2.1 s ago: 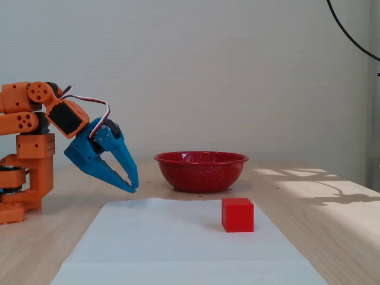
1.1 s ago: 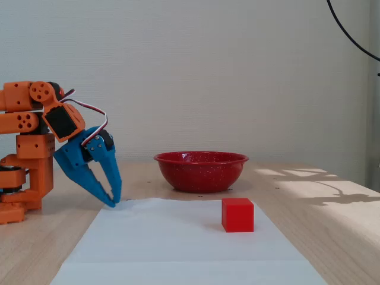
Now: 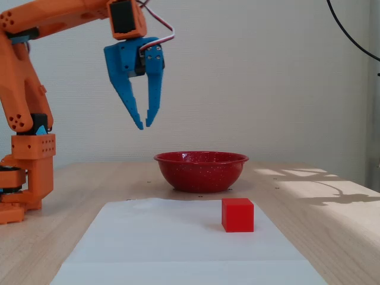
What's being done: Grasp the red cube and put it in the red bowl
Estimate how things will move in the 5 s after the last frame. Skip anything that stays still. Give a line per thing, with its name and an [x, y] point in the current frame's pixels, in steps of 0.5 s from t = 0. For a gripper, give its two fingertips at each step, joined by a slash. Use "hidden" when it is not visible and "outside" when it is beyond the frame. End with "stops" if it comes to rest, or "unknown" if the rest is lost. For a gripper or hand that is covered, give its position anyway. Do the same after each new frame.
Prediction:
red cube: [237, 215] [237, 215] [237, 215] [237, 215] [237, 215] [237, 215] [237, 215] [226, 215] [215, 203] [204, 158] [193, 114]
blue robot gripper: [142, 129]/[148, 126] [161, 147]/[206, 136] [177, 167]/[254, 149] [180, 195]/[264, 175] [189, 218]/[277, 195] [196, 227]/[277, 208] [199, 229]/[268, 220] [204, 225]/[244, 225] [197, 211]/[230, 211] [190, 169]/[218, 164] [182, 126]/[206, 117]

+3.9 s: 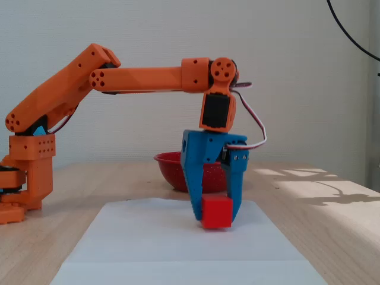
red cube: [217, 211] [206, 167] [195, 123] [187, 105] [183, 125] [202, 159] hidden hidden hidden hidden hidden
blue robot gripper: [199, 220]/[232, 221] [191, 177]/[220, 174] [183, 135]/[208, 126] [178, 117]/[199, 106] [175, 136]/[193, 124] [174, 140]/[197, 124] [176, 118]/[187, 110] [168, 91]/[172, 87] [160, 85]/[164, 80] [162, 112]/[164, 106] [164, 139]/[165, 133]

